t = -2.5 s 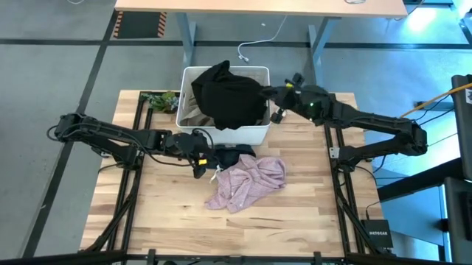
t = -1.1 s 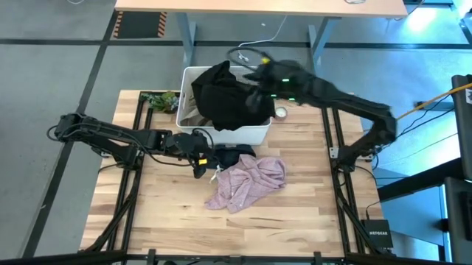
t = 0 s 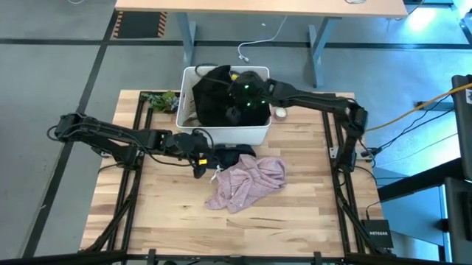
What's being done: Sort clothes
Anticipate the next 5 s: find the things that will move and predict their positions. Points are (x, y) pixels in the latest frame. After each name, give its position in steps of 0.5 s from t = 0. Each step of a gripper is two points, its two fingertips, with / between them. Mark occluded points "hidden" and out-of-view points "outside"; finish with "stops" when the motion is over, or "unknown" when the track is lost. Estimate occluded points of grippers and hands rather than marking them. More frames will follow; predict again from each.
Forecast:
pink shirt: (246, 182) (246, 182) (246, 182) (246, 182) (243, 181) (242, 167) (241, 149) (241, 131) (238, 119) (235, 108) (231, 98)
robot's right gripper: (221, 111)/(225, 104) (240, 122)/(241, 113) (255, 169)/(253, 158) (256, 179)/(254, 163) (253, 183)/(250, 169) (254, 176)/(253, 174) (260, 170)/(260, 168) (261, 137)/(261, 134) (255, 80)/(256, 77) (239, 88)/(244, 80) (254, 102)/(258, 92)

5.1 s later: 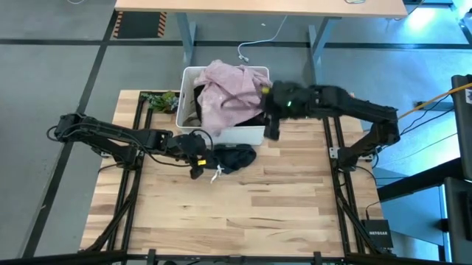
navy shorts with white drawstring: (230, 158) (230, 158) (229, 158) (231, 157) (234, 155) (236, 150) (233, 130) (230, 109) stops
robot's left gripper: (210, 154)/(212, 162) (210, 154)/(212, 162) (210, 154)/(212, 162) (210, 154)/(212, 162) (210, 154)/(213, 163) (210, 154)/(212, 162) (210, 154)/(212, 162) (210, 154)/(212, 162) (210, 154)/(213, 162) (208, 151)/(210, 160) (196, 141)/(197, 151)
robot's right gripper: (254, 115)/(257, 105) (244, 166)/(243, 151) (236, 166)/(236, 152) (238, 165)/(238, 162) (253, 166)/(252, 165) (252, 142)/(252, 141) (245, 96)/(245, 94) (236, 112)/(236, 111) (240, 109)/(244, 99) (259, 115)/(262, 102) (282, 144)/(283, 134)

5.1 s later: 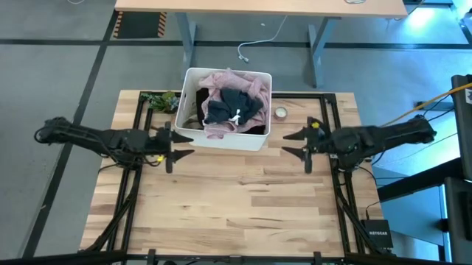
robot's left gripper: (194, 140)/(195, 149) (190, 147)/(190, 151) (185, 150)/(185, 150) (181, 152)/(181, 152) (181, 151)/(181, 151) (180, 150)/(180, 150) (180, 150)/(180, 150) (180, 154)/(180, 154) stops
robot's right gripper: (282, 148)/(283, 138) (280, 149)/(281, 142) (280, 149)/(281, 148) (280, 152)/(280, 152) (278, 150)/(278, 150) (287, 145)/(287, 145) stops

